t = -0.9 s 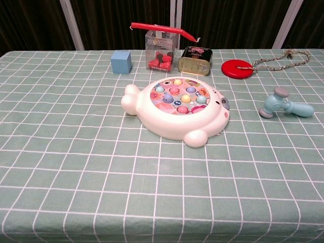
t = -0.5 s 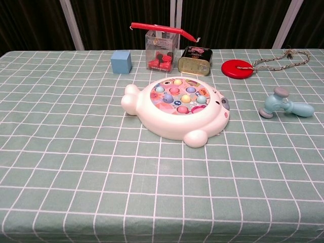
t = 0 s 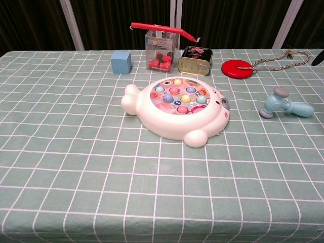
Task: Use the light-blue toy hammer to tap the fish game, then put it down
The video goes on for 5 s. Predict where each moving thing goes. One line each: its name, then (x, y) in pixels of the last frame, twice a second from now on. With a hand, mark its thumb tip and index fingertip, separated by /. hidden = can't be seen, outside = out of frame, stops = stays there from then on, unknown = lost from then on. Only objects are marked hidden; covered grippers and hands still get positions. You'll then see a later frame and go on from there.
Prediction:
light-blue toy hammer: (286, 104) (286, 104) (286, 104) (285, 104) (284, 104) (287, 92) (270, 67) (217, 65) (186, 73) (186, 71) (185, 77)
five-fingered robot hand: (323, 99)/(312, 65) (294, 113)/(272, 91) (289, 112)/(275, 90) (284, 111)/(276, 91) (280, 109)/(273, 90) (283, 98)/(276, 78) (267, 72)/(258, 51) (214, 70)/(201, 51) (182, 78)/(167, 60) (182, 75)/(166, 58) (181, 82)/(165, 64)

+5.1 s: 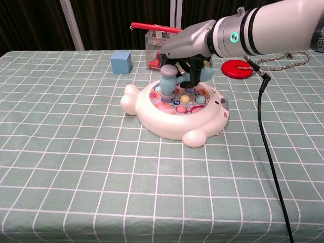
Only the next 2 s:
light-blue toy hammer: (184, 80) (242, 57) (275, 96) (273, 102) (271, 101)
five-fingered robot hand: (180, 85)/(163, 68) (238, 63)/(228, 42) (270, 102)/(261, 84) (288, 99)/(265, 72) outside

